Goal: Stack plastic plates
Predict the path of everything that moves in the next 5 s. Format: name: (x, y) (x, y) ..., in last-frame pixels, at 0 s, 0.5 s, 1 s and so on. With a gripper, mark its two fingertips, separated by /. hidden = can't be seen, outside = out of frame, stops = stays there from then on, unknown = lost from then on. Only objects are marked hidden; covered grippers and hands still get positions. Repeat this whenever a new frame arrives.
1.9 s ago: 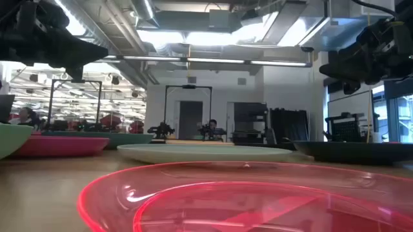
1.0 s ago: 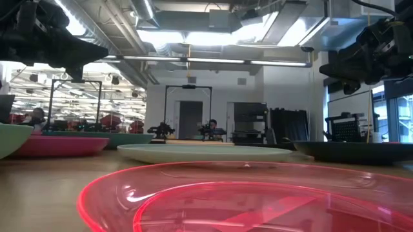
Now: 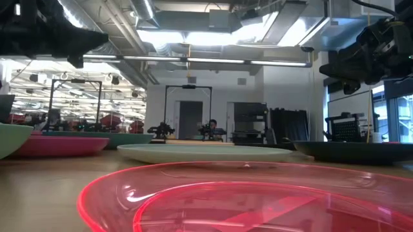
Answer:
dark teal plate: (97, 140) (97, 140) (97, 140) (97, 140) (97, 140) (97, 140) (97, 140) (97, 140) (97, 140) (101, 137) (130, 117)
robot's left gripper: (109, 37)/(109, 37) (104, 18)/(104, 17) (113, 23)/(113, 23) (135, 30)/(135, 30) (163, 47)/(163, 47) (162, 64)/(168, 62) (147, 95)/(157, 95) (131, 132)/(142, 134) (128, 141)/(136, 145) (132, 140)/(133, 140) (156, 105)/(156, 105)
robot's right gripper: (324, 70)/(323, 70) (324, 70)/(323, 70) (320, 53)/(320, 53) (323, 45)/(323, 45) (325, 38)/(325, 38) (326, 26)/(326, 26) outside stops

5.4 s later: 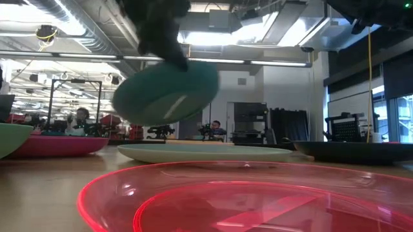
dark teal plate: (166, 93) (196, 93) (210, 121) (210, 140) stops
robot's left gripper: (187, 69)/(188, 68) (204, 68)/(204, 67) (212, 101)/(212, 101) (204, 110)/(204, 108) (204, 59)/(204, 48) (118, 64)/(113, 57) (72, 88)/(64, 82) (63, 93)/(54, 87) (69, 95)/(58, 90) (48, 118)/(33, 115) (30, 129)/(12, 127)

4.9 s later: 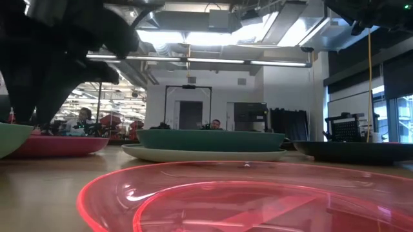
light green plate: (10, 140) (7, 138) (21, 142) (49, 100) (81, 46) (143, 62) (205, 83) (211, 107) (212, 120) (212, 128) (212, 130)
robot's left gripper: (41, 124)/(24, 121) (22, 148)/(1, 146) (13, 146)/(10, 145) (14, 130)/(14, 130) (75, 82)/(74, 82) (140, 67)/(140, 67) (166, 74)/(166, 74) (173, 97)/(173, 97) (175, 112)/(176, 111) (182, 101)/(187, 102) (203, 71)/(204, 67)
robot's right gripper: outside outside outside outside outside outside/(330, 0) (330, 0)/(329, 0) (330, 0)/(330, 0) (330, 0)/(330, 0) (328, 2)/(328, 2) (297, 33)/(297, 33)

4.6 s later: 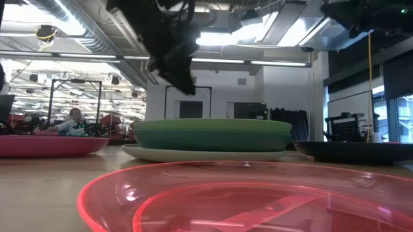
black plate: (356, 151) (356, 151) (356, 151) (356, 151) (356, 151) (356, 151) (356, 151) (354, 148) (340, 147) (317, 136) (290, 115)
robot's left gripper: (190, 94)/(194, 94) (199, 63)/(199, 59) (191, 27)/(190, 19) (194, 41)/(194, 35) (197, 49)/(198, 43) (196, 55)/(197, 50) stops
robot's right gripper: (325, 7)/(325, 7) (291, 43)/(291, 43) (297, 66)/(297, 67) (315, 95)/(312, 97) (337, 127)/(330, 128) (343, 132)/(337, 134) (346, 132)/(337, 138) (346, 160)/(337, 159) (344, 161)/(338, 160) (330, 144)/(330, 143) (304, 110)/(304, 110)

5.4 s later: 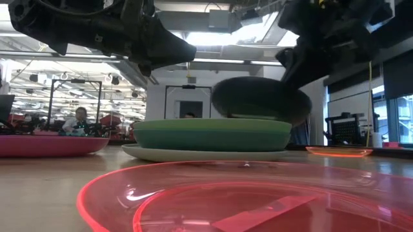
black plate: (261, 102) (234, 106) (225, 113) hidden hidden hidden hidden hidden hidden hidden hidden
robot's left gripper: (195, 57)/(196, 52) (195, 57)/(196, 52) (195, 57)/(196, 52) (195, 57)/(196, 52) (192, 61)/(193, 57) (158, 75)/(161, 73) (110, 94)/(114, 93) (101, 121)/(106, 121) (100, 140)/(105, 142) (89, 139)/(93, 141) (85, 132)/(90, 135)
robot's right gripper: (279, 93)/(279, 93) (258, 103)/(258, 103) (258, 117)/(257, 117) (248, 105)/(241, 105) (296, 63)/(282, 66) (339, 52)/(327, 56) (344, 49)/(332, 54) (343, 61)/(332, 64) stops

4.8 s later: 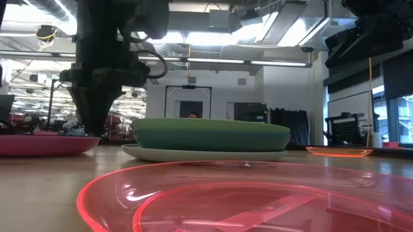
opaque magenta plate: (45, 145) (45, 145) (51, 145) (81, 131) (139, 99) (233, 68) (212, 104) (208, 111) (205, 119) stops
robot's left gripper: (91, 132)/(96, 134) (79, 138)/(84, 141) (82, 147)/(86, 150) (77, 134)/(77, 135) (132, 95)/(132, 95) (212, 59)/(211, 59) (191, 100)/(190, 100) (190, 104)/(188, 104) (198, 84)/(196, 83) (205, 88)/(208, 88) (186, 104)/(190, 105)
robot's right gripper: (341, 61)/(330, 64) (341, 60)/(330, 64) (340, 60)/(330, 63) (340, 60)/(330, 63) (340, 60)/(329, 63) (339, 59)/(329, 62) (338, 57)/(328, 60) (338, 57)/(328, 60) (338, 56)/(327, 60) (334, 65)/(323, 67) (331, 67)/(321, 69)

